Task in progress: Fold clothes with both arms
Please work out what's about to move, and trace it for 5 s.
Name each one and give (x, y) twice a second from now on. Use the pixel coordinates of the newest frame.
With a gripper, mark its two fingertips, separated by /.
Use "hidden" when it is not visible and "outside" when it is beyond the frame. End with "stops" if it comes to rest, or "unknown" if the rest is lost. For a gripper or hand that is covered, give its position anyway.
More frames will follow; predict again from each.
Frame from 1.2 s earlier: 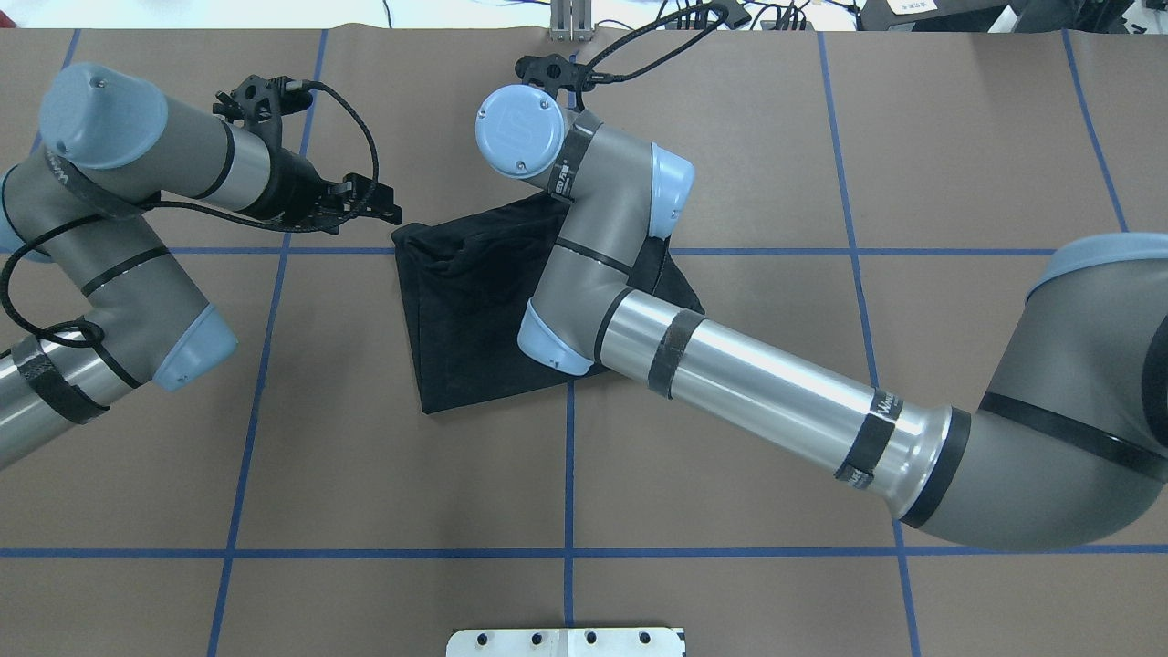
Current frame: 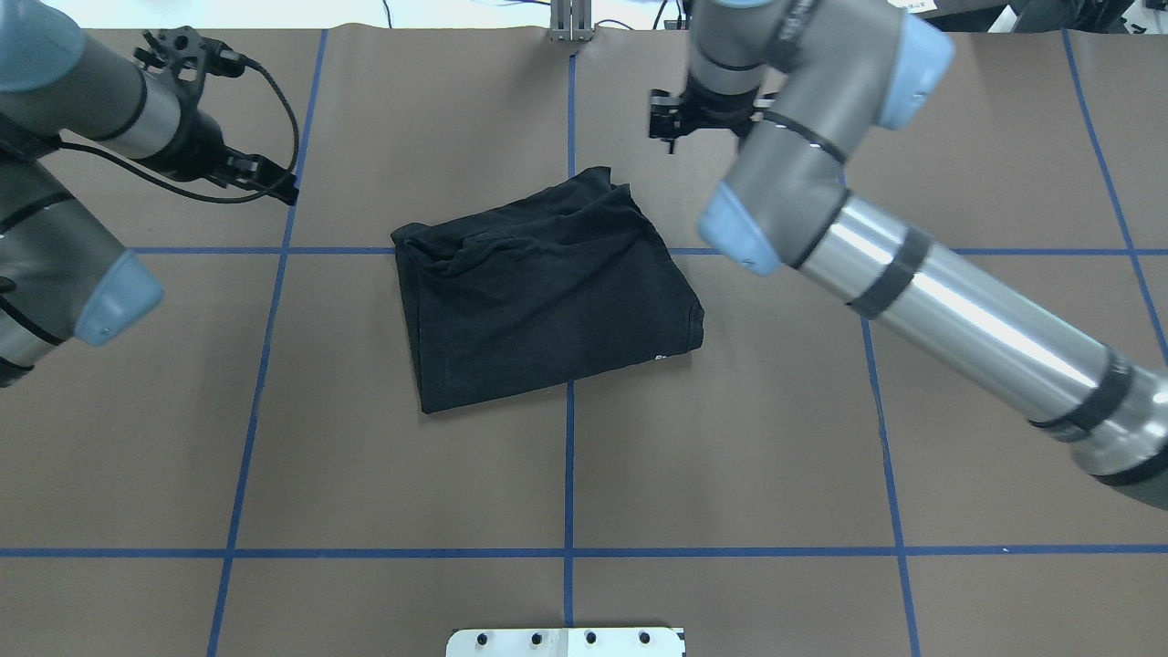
robot's left gripper: (226, 179)/(288, 197) (48, 147)/(115, 176) outside outside outside outside outside outside outside outside outside
robot's right gripper: (681, 151)/(742, 152) (888, 173)/(958, 162) (1117, 203)/outside outside outside outside outside stops

